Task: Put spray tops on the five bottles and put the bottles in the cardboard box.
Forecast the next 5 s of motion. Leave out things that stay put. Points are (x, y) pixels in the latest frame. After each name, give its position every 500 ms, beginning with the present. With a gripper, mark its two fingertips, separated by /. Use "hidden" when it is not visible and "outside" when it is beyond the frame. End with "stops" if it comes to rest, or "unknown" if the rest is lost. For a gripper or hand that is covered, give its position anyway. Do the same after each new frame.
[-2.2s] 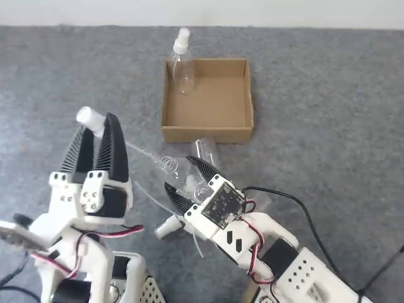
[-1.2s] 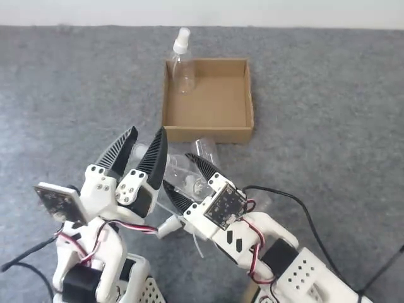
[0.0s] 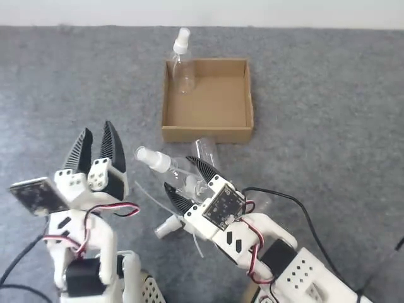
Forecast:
clear plastic bottle: (187, 179) (190, 179) (191, 179) (190, 179) (190, 180) (191, 181) (190, 182) (194, 174) (198, 166) (185, 123) (174, 90)
white spray top with tube: (160, 163) (165, 162) (166, 162) (166, 163) (167, 165) (174, 165) (180, 174) (187, 161) (194, 148) (178, 101) (167, 64)
left gripper: (87, 128)/(107, 121) (119, 127)/(140, 124) (124, 126)/(146, 125) (113, 133)/(135, 130) (99, 141)/(120, 137) (140, 145)/(160, 146) (141, 148)/(162, 148) (113, 158)/(134, 156) (85, 169)/(107, 165) stops
right gripper: (165, 182)/(186, 157) (166, 182)/(188, 157) (166, 182)/(188, 157) (166, 182)/(188, 158) (165, 183)/(187, 158) (167, 181)/(189, 157) (165, 183)/(187, 158) (170, 172)/(195, 148) (175, 160)/(203, 137) (164, 119)/(192, 102) (155, 85)/(184, 74)

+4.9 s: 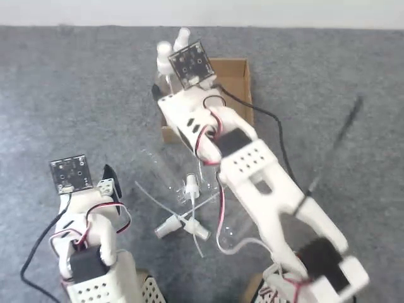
clear plastic bottle: (174, 89) (176, 92) (178, 95) (180, 97) stops
white spray top with tube: (166, 63) (170, 65) (173, 67) (178, 70) stops
right gripper: (154, 85)/(184, 73) (157, 85)/(186, 75) (160, 85)/(189, 76) (163, 85)/(191, 78) (166, 91)/(195, 83) (169, 99)/(198, 89) (178, 116)/(208, 104) (189, 134)/(219, 122) (191, 158)/(220, 145) (185, 174)/(214, 161) (188, 175)/(218, 162)

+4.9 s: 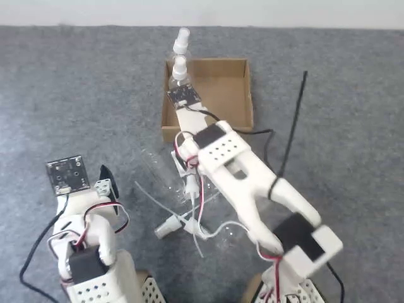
clear plastic bottle: (208, 166) (210, 163) (212, 159) (224, 148) (249, 146) (277, 154) (298, 157) (303, 156) (302, 157) (303, 159) (304, 160)
right gripper: (187, 176)/(218, 163) (192, 171)/(220, 160) (196, 167)/(223, 157) (213, 151)/(240, 147) (245, 142)/(269, 149) (282, 142)/(299, 161) (306, 147)/(318, 171) (307, 149)/(320, 173) (304, 153)/(322, 169) (303, 160)/(329, 163) (303, 169)/(331, 157)

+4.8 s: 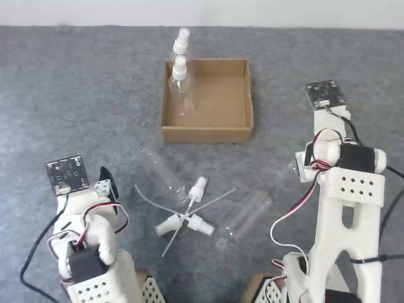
right gripper: (302, 164)/(333, 160) (305, 177)/(327, 154) (304, 184)/(311, 152) (300, 186)/(304, 154) (297, 186)/(300, 154) (295, 184)/(299, 152) (280, 183)/(295, 157) (283, 183)/(295, 155) (287, 183)/(294, 153) (293, 182)/(299, 153) (290, 195)/(298, 162)

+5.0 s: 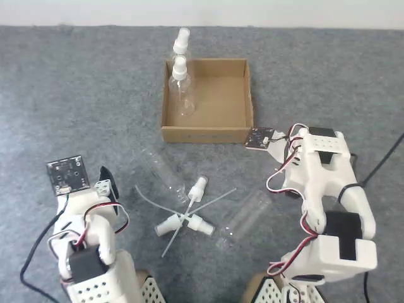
clear plastic bottle: hidden hidden hidden (287, 160) (256, 156) (252, 156) (266, 156) (281, 154) (292, 151) (298, 149) (298, 149)
left gripper: (81, 170)/(103, 166) (81, 170)/(103, 166) (81, 170)/(103, 166) (81, 170)/(103, 166) (81, 170)/(103, 166) (81, 170)/(103, 166) (81, 170)/(103, 166) (97, 165)/(119, 163) (123, 156)/(145, 159) (146, 156)/(167, 163) (164, 170)/(182, 178)
right gripper: (290, 195)/(298, 162) (285, 194)/(294, 166) (283, 197)/(293, 170) (276, 181)/(294, 158) (242, 175)/(264, 157) (234, 165)/(260, 150) (245, 155)/(274, 144) (259, 147)/(291, 141) (272, 142)/(305, 139) (279, 138)/(314, 138) (279, 138)/(314, 138)

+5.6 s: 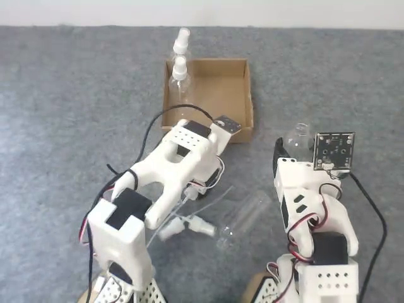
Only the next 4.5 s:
clear plastic bottle: (298, 149) (297, 149) (285, 151) (250, 158) (227, 166) (208, 174) (197, 181) (191, 184) stops
white spray top with tube: (189, 196) (188, 191) (182, 182) (158, 174) (139, 144) (121, 118) (110, 122) (124, 135) stops
left gripper: (185, 186)/(201, 196) (185, 182)/(200, 191) (180, 172)/(195, 180) (156, 156)/(176, 163) (132, 129)/(156, 131) (108, 109)/(134, 106) (94, 118)/(123, 111) (109, 130)/(138, 125) (108, 131)/(138, 127) (107, 133)/(137, 128)
right gripper: (280, 138)/(314, 138) (278, 138)/(312, 138) (266, 141)/(300, 139) (232, 153)/(264, 144) (206, 162)/(234, 148) (186, 171)/(211, 153) (175, 181)/(197, 160) (168, 184)/(188, 161) stops

